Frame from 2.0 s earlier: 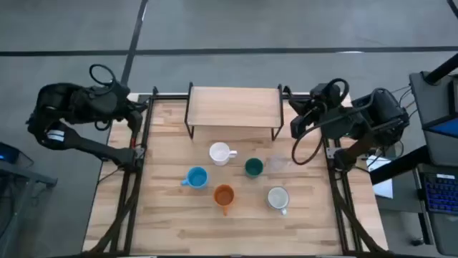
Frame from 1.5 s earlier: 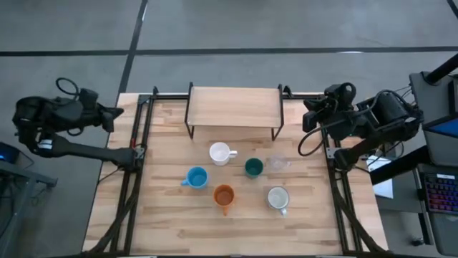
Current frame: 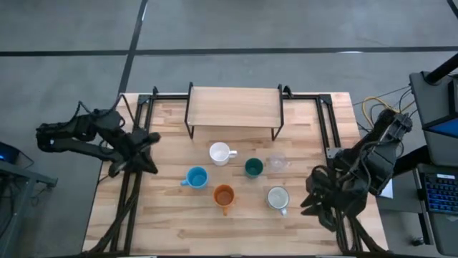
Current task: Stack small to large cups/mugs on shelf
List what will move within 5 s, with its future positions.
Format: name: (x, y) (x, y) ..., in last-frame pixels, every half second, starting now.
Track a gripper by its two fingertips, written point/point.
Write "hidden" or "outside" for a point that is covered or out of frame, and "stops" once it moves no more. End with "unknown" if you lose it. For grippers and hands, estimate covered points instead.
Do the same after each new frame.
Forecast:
robot's left gripper: (164, 175)/(164, 175) (170, 178)/(165, 183) (194, 171)/(180, 184) (198, 125)/(198, 126) (188, 135)/(189, 136) (178, 137)/(179, 139) (175, 144)/(176, 150) (172, 149)/(174, 155) (175, 142)/(177, 148) stops
robot's right gripper: (301, 213)/(301, 207) (298, 207)/(298, 199) (296, 203)/(295, 192) (295, 147)/(295, 147) (298, 172)/(298, 172) (314, 174)/(314, 174) (307, 172)/(310, 164) (301, 148)/(305, 137) (292, 164)/(295, 153) (294, 169)/(297, 159) (286, 168)/(288, 158)

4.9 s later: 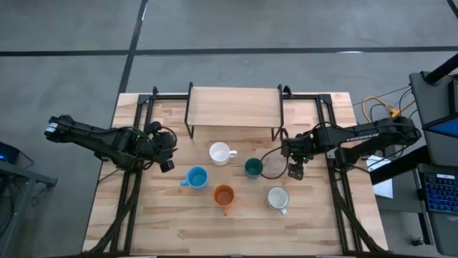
clear plastic cup: (276, 164) (276, 164) (276, 164) (276, 164) (276, 164) (275, 162) (273, 160) (274, 142) (263, 114) (269, 100) (270, 98)
robot's right gripper: (288, 169)/(291, 158) (287, 169)/(290, 158) (285, 170)/(287, 159) (287, 170)/(289, 161) (288, 166)/(288, 165) (288, 165)/(288, 165) (285, 158)/(285, 158) (287, 140)/(287, 139) (274, 116)/(274, 116) (279, 101)/(279, 101) (281, 98)/(281, 98)

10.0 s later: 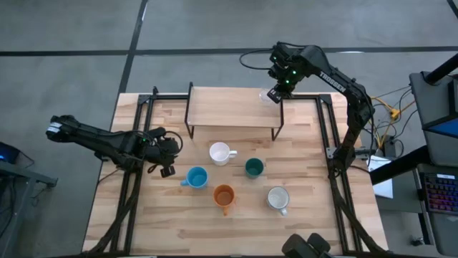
robot's left gripper: (176, 149)/(178, 155) (176, 149)/(178, 155) (176, 149)/(178, 155) (176, 149)/(177, 155) (176, 149)/(177, 155) (176, 149)/(177, 155) (178, 149)/(180, 155) (183, 152)/(185, 158) (191, 150)/(192, 156) (194, 143)/(196, 149) (195, 143)/(197, 148)
robot's right gripper: (277, 96)/(278, 96) (277, 97)/(278, 95) (277, 95)/(280, 93) (277, 94)/(280, 91) (278, 91)/(282, 87) (282, 90)/(286, 86) (290, 123)/(293, 119) (277, 158)/(279, 153) (260, 161)/(260, 156) (247, 151)/(248, 146) (233, 155)/(234, 150)

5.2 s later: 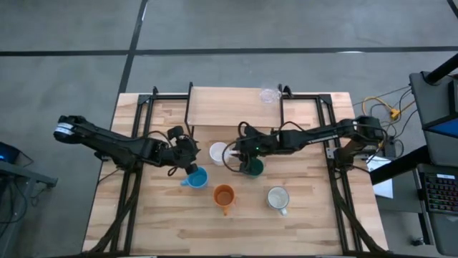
robot's left gripper: (198, 142)/(201, 148) (210, 150)/(211, 156) (208, 149)/(207, 155) (205, 151)/(202, 157) (218, 156)/(213, 160) (218, 152)/(214, 156) (221, 153)/(217, 157) (222, 149)/(218, 154) (222, 139)/(216, 152) (222, 144)/(216, 158) (222, 146)/(216, 160)
robot's right gripper: (232, 155)/(232, 151) (241, 160)/(241, 156) (254, 170)/(254, 166) (257, 175)/(256, 171) (258, 179)/(258, 175) stops

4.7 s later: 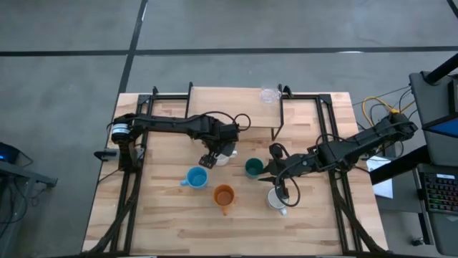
robot's left gripper: (222, 145)/(216, 159) (220, 147)/(215, 161) (221, 147)/(216, 161) (215, 152)/(211, 166) (211, 154)/(206, 168) (210, 152)/(206, 166) (214, 151)/(208, 164) (218, 150)/(215, 164) (216, 150)/(215, 165) (215, 152)/(215, 162) (215, 160)/(215, 161)

